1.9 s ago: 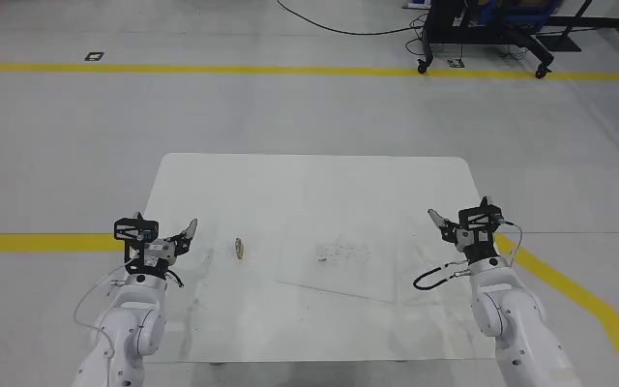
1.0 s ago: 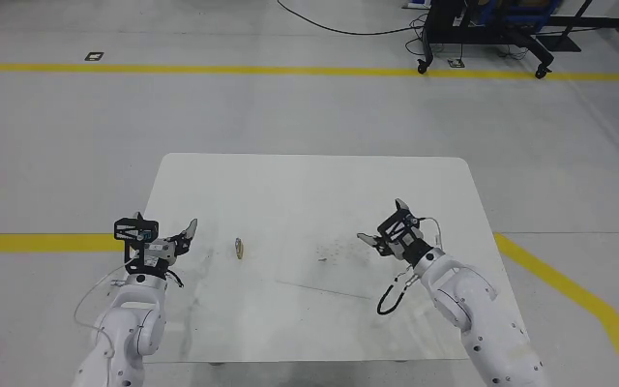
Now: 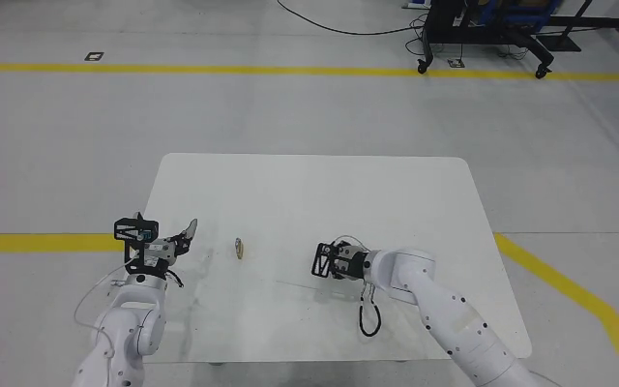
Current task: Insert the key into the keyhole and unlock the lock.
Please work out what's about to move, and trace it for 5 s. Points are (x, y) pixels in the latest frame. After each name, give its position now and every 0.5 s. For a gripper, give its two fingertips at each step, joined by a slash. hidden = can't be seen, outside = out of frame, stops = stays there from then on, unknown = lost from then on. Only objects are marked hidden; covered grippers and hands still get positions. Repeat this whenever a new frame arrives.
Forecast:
small silver key: hidden hidden hidden (309, 271) (309, 271) (308, 267) (305, 247) (305, 222) (296, 223) (292, 227) (288, 231)
robot's left gripper: (139, 216)/(201, 223) (139, 216)/(201, 223) (139, 216)/(201, 223) (139, 216)/(201, 223) (159, 206)/(218, 219) (262, 227)/(264, 253) (283, 221)/(272, 245) (294, 230)/(282, 260) (288, 232)/(282, 246) (285, 230)/(280, 240) (284, 237)/(283, 237)
robot's right gripper: (319, 262)/(323, 246) (319, 257)/(320, 256) (309, 256)/(309, 255) (310, 269)/(310, 268) (309, 269)/(309, 269) (309, 269)/(309, 269) (315, 249)/(315, 248) (311, 215)/(311, 215) (300, 218)/(300, 217) (293, 224)/(293, 223) (289, 226)/(289, 226)

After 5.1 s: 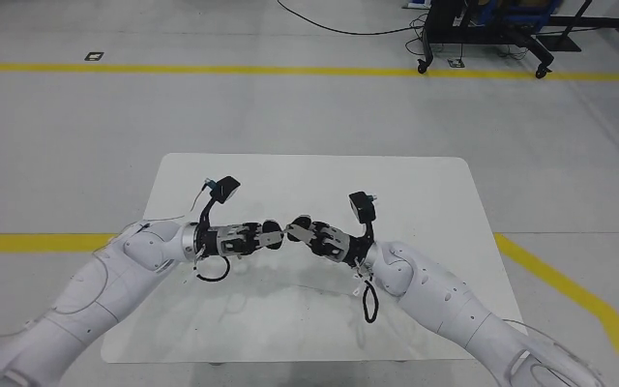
small silver key: (287, 231) (277, 213) (289, 225) (296, 255) (305, 264) (305, 261) (321, 246) stops
robot's left gripper: (283, 236)/(283, 236) (274, 219)/(273, 219) (286, 230)/(286, 230) (294, 264)/(294, 264) (301, 267)/(301, 268) (301, 264)/(302, 265) (293, 241)/(302, 266) (279, 221)/(300, 261) (201, 231)/(252, 244) (217, 235)/(260, 245) (232, 240)/(257, 245)
robot's right gripper: (288, 226)/(288, 226) (296, 248)/(291, 215) (306, 242)/(307, 207) (327, 271)/(332, 231) (309, 279)/(313, 246) (304, 262)/(304, 261) (321, 247)/(321, 246) stops

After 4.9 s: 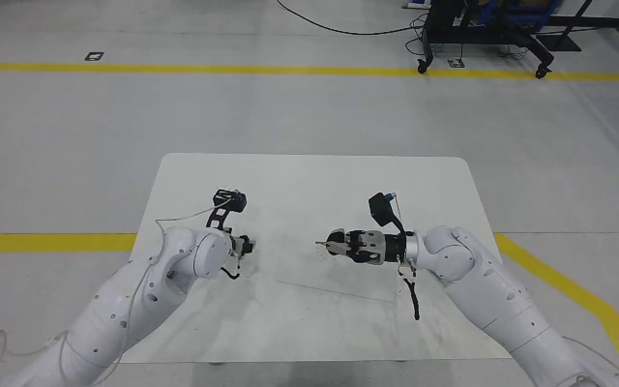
small silver key: (325, 243) (325, 243) (325, 243) (325, 243) (325, 243) (325, 243) (325, 243) (315, 236) (300, 223) (295, 211) (322, 205)
brass padlock: hidden hidden hidden hidden (249, 248) (252, 242) (276, 219) (281, 231) (277, 231) (275, 233) (281, 225)
robot's left gripper: (228, 238)/(259, 245) (246, 244)/(247, 245) (244, 246)/(249, 247) (240, 247)/(252, 250) (244, 248)/(244, 248) (250, 240)/(251, 240) (274, 216)/(274, 216) (280, 226)/(280, 226) (283, 228)/(283, 228) (281, 222)/(281, 222) (292, 221)/(292, 221)
robot's right gripper: (325, 244)/(325, 244) (325, 244)/(325, 244) (325, 244)/(325, 244) (325, 244)/(325, 244) (325, 244)/(325, 244) (325, 244)/(325, 244) (325, 244)/(325, 244) (316, 238)/(316, 237) (296, 208)/(296, 208) (298, 210)/(298, 210) (316, 206)/(316, 206)

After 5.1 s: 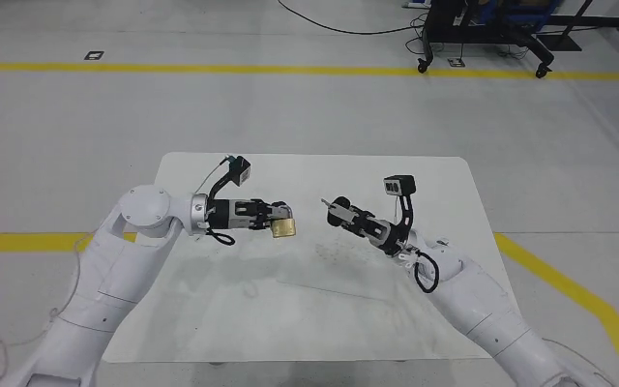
small silver key: (328, 204) (328, 201) (321, 211) (321, 213) (308, 217) (304, 214) (300, 211) (298, 208) (300, 206) (301, 202) (302, 200)
brass padlock: (282, 223) (285, 222) (288, 211) (280, 198) (284, 197) (285, 196) (287, 195) (287, 194) stops
robot's left gripper: (291, 215)/(292, 215) (296, 215)/(296, 215) (297, 206)/(297, 205) (283, 193)/(284, 193) (286, 192)/(286, 192) (289, 189)/(290, 189) (291, 190)/(291, 190) (290, 188)/(290, 188) stops
robot's right gripper: (328, 206)/(328, 206) (327, 203)/(327, 203) (322, 213)/(321, 213) (320, 214)/(320, 215) (307, 218)/(307, 218) (300, 215)/(300, 215) (301, 207)/(301, 207) (301, 207)/(301, 208) (302, 202)/(302, 202) stops

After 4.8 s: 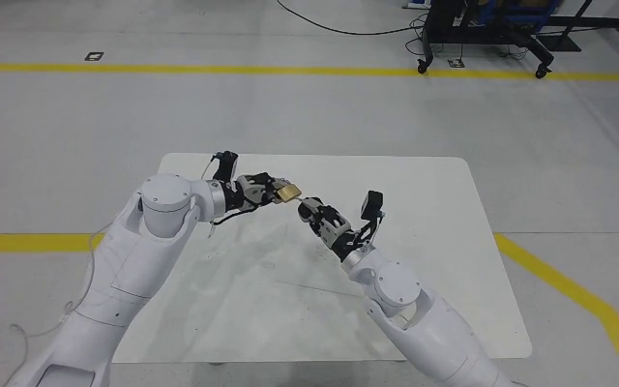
robot's right gripper: (304, 199)/(304, 199) (305, 196)/(305, 196) (301, 196)/(301, 196) (299, 197)/(300, 197) (303, 193)/(303, 193) (305, 190)/(305, 191) (306, 185)/(306, 193) (309, 185)/(309, 197) (311, 191)/(311, 192) (307, 185)/(307, 196) (312, 179)/(309, 211)

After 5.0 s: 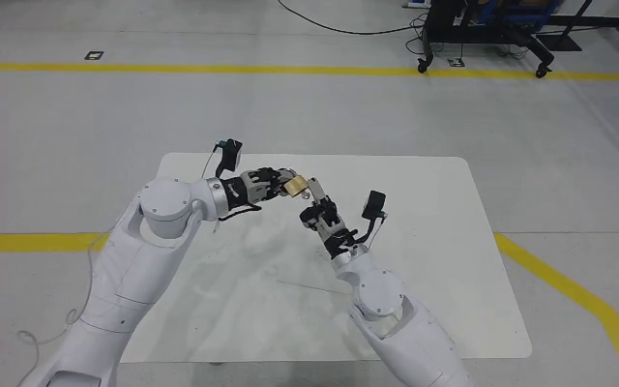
small silver key: (305, 193) (307, 197) (310, 200) (310, 200) (309, 199) (318, 194) (325, 193) (318, 211) (316, 227) (316, 244) (316, 260)
brass padlock: (294, 183) (297, 185) (300, 187) (300, 188) (300, 187) (304, 186) (309, 184) (309, 196) (313, 212) (318, 231) (324, 249)
robot's left gripper: (295, 176)/(296, 176) (305, 179)/(305, 179) (304, 180)/(304, 180) (303, 180)/(304, 180) (304, 180)/(304, 180) (305, 181)/(305, 180) (303, 179)/(303, 179) (302, 179)/(303, 179) (313, 220)/(314, 219) (313, 235)/(314, 235) (306, 239)/(332, 224)
robot's right gripper: (312, 179)/(309, 211) (315, 199)/(298, 232) (315, 196)/(304, 213) (314, 192)/(305, 206) (309, 199)/(309, 200) (319, 194)/(319, 195) (326, 193)/(325, 193) (398, 161)/(354, 197) (455, 159)/(387, 192) stops

